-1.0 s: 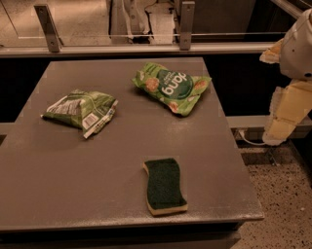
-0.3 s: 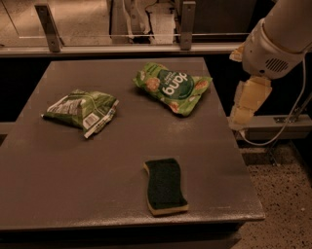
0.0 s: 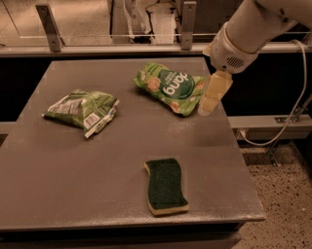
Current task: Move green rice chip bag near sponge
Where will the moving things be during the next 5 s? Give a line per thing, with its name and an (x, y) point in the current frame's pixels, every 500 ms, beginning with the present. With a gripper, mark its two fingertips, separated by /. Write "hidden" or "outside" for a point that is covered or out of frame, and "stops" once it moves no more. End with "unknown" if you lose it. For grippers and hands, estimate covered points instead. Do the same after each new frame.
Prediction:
green rice chip bag: (173, 88) (173, 88) (173, 88) (173, 88) (173, 89) (170, 87) (167, 84) (176, 72) (183, 63) (193, 87) (203, 110)
robot gripper with yellow fingers: (203, 113)/(204, 52) (181, 108)/(187, 55) (173, 108)/(181, 57) (173, 110)/(179, 62) (172, 111)/(176, 70) (170, 107)/(175, 72) (169, 99)/(173, 72) (180, 85)/(184, 59) (191, 75)/(194, 47) (204, 98)/(204, 67) (217, 121)/(214, 88)

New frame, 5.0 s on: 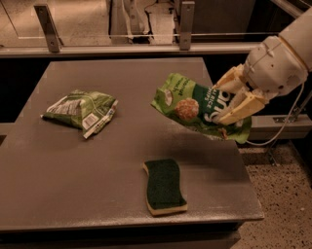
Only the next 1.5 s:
green rice chip bag: (203, 110) (193, 124) (196, 142) (202, 156)
robot gripper with yellow fingers: (217, 121)/(214, 88) (209, 138)/(206, 103) (207, 148)/(196, 112) (209, 153)/(191, 116)

